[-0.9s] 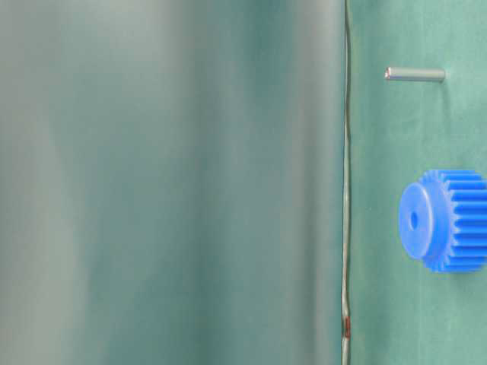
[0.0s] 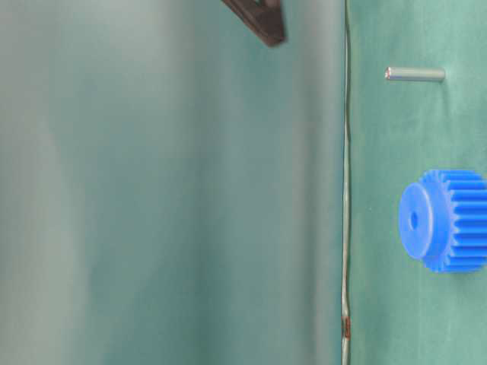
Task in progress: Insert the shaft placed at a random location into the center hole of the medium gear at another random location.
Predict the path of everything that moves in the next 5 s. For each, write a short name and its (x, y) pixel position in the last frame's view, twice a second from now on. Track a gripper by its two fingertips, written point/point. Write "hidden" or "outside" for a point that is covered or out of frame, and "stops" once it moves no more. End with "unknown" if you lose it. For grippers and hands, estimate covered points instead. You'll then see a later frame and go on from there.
silver metal shaft: (415, 75) (415, 75) (415, 75) (411, 75) (385, 77) (349, 98) (333, 147) (346, 210) (365, 221) (382, 223) (383, 224)
black robot gripper: (282, 41)/(271, 45) (365, 75)/(341, 73) (401, 78)/(374, 73) (391, 79)/(381, 77) (361, 80)/(355, 78) (326, 101)/(321, 99) (310, 150)/(305, 148) (322, 214)/(317, 211) (339, 227)/(335, 223) (356, 231)/(353, 227) (357, 232)/(353, 227)

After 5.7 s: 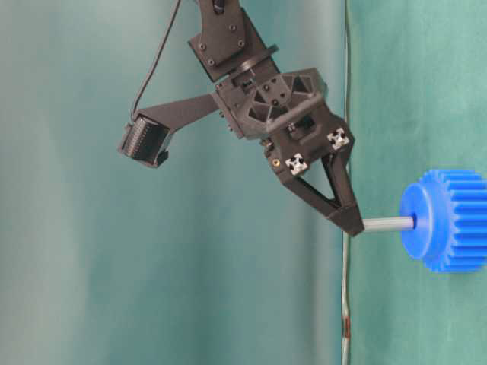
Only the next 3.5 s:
silver metal shaft: (384, 224) (365, 227) (389, 228) (380, 219) (385, 223) (395, 221) hidden hidden
black robot gripper: (358, 232)/(354, 227) (337, 234)/(333, 230) (363, 240)/(359, 235) (353, 229)/(349, 224) (358, 232)/(354, 227) (376, 229)/(372, 224) (411, 227)/(406, 223) (412, 227)/(403, 222)

